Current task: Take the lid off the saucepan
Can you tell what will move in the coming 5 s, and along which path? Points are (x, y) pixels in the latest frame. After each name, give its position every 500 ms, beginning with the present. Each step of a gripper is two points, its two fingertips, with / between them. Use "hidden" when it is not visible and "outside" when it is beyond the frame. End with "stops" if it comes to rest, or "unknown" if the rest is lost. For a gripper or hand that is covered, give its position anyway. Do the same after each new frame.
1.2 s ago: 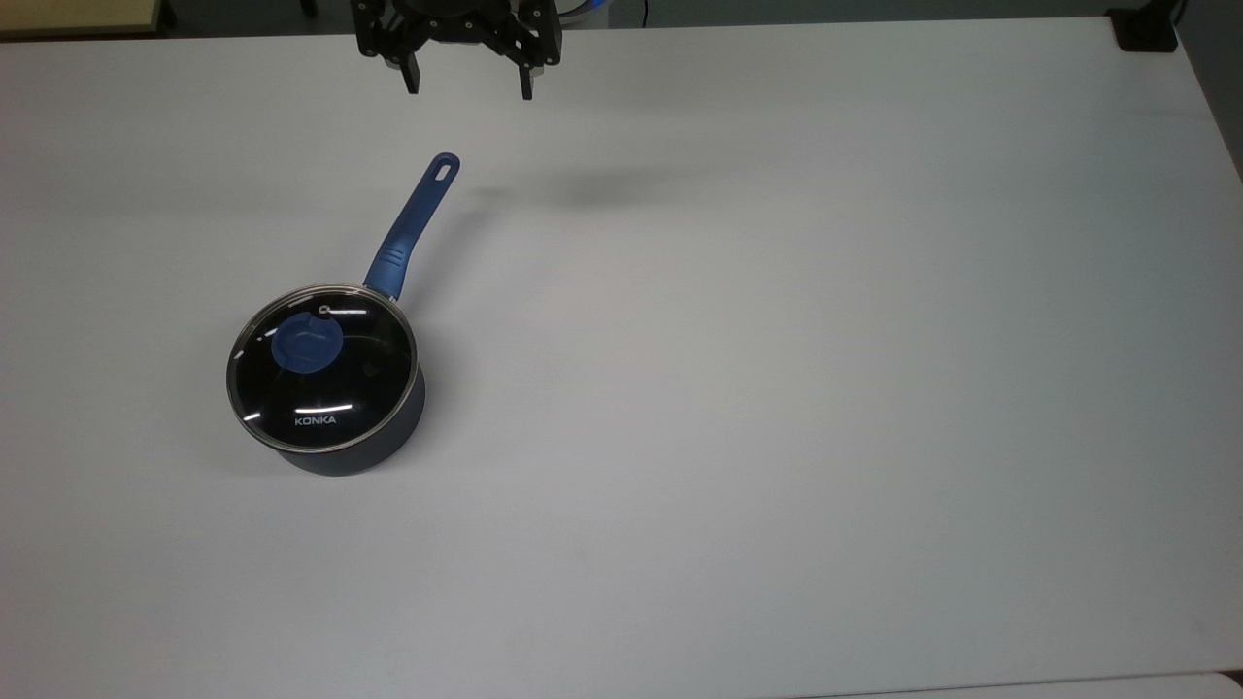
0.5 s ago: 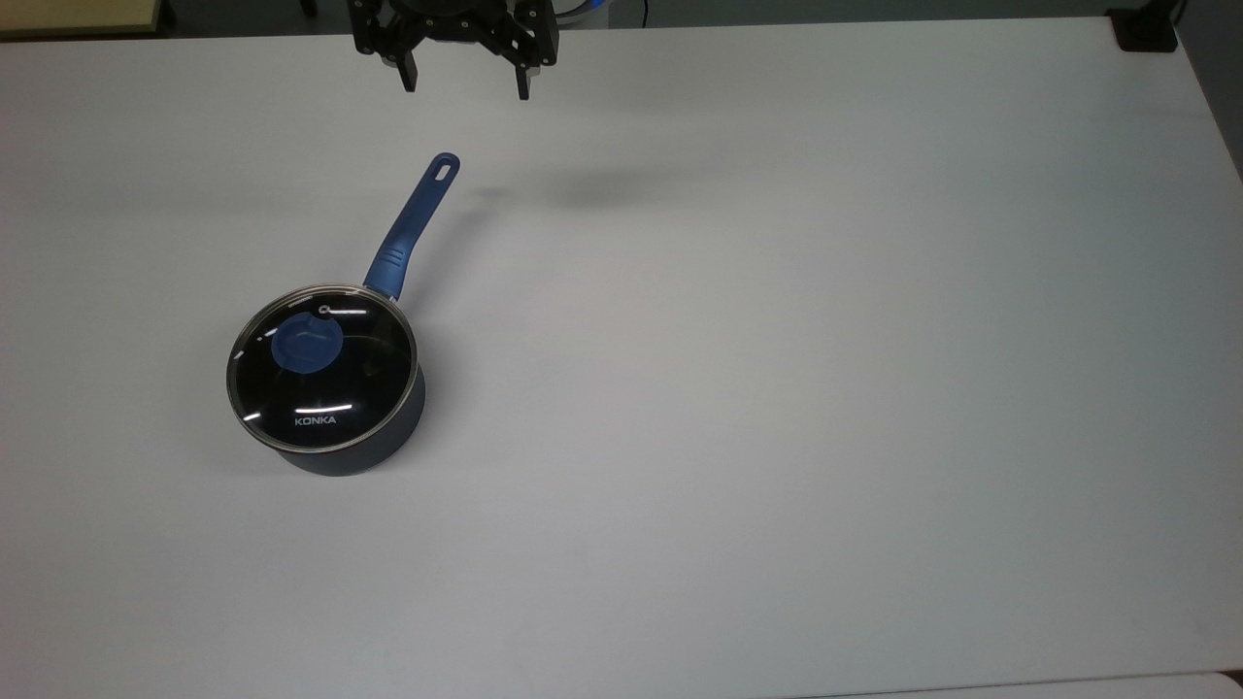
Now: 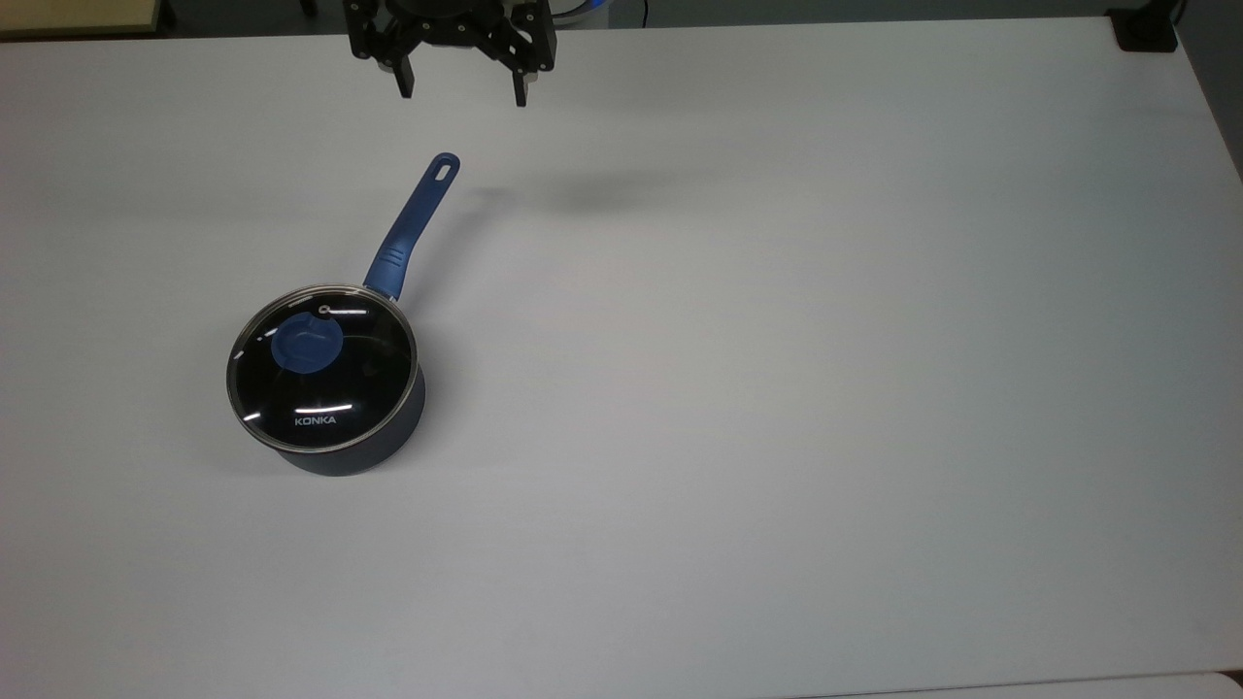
glass lid with blue knob: (320, 367) (320, 367) (320, 367) (320, 367) (320, 368) (320, 369) (321, 369) (322, 371) (320, 370) (308, 359) (422, 346)
gripper: (412, 93)/(516, 99) (365, 166)/(466, 178) (285, 231)/(381, 254) (233, 305)/(322, 333) (238, 327)/(325, 357) (252, 332)/(339, 363) (277, 347)/(355, 374) (282, 354)/(344, 375) (274, 350)/(336, 371) (258, 332)/(323, 354) (374, 319)/(447, 333)

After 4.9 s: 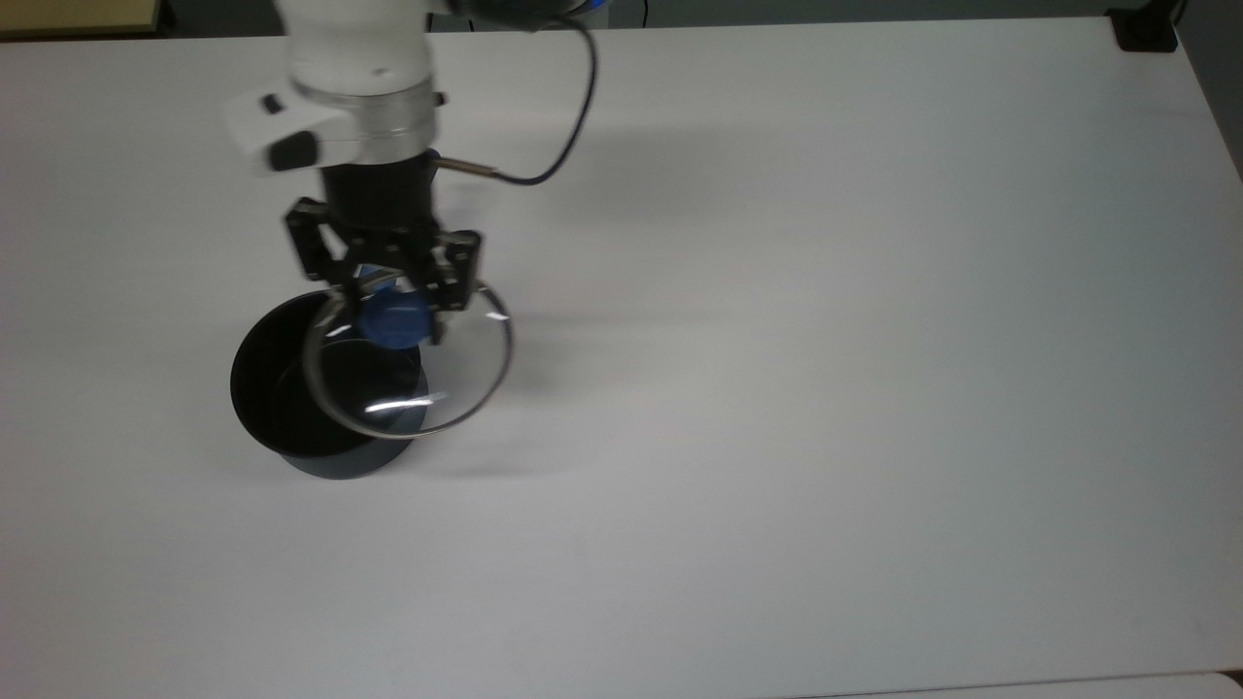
glass lid with blue knob: (406, 351) (533, 312) (577, 300) (596, 289) (612, 277) (614, 269) (610, 255) (608, 245) stops
gripper: (356, 323)/(428, 337) (492, 290)/(563, 296) (543, 283)/(609, 286) (560, 277)/(622, 278) (592, 263)/(650, 264) (591, 255)/(648, 256) (587, 243)/(644, 242) (566, 229)/(645, 228) (541, 206)/(627, 209) (482, 152)/(577, 160) (410, 116)/(512, 120)

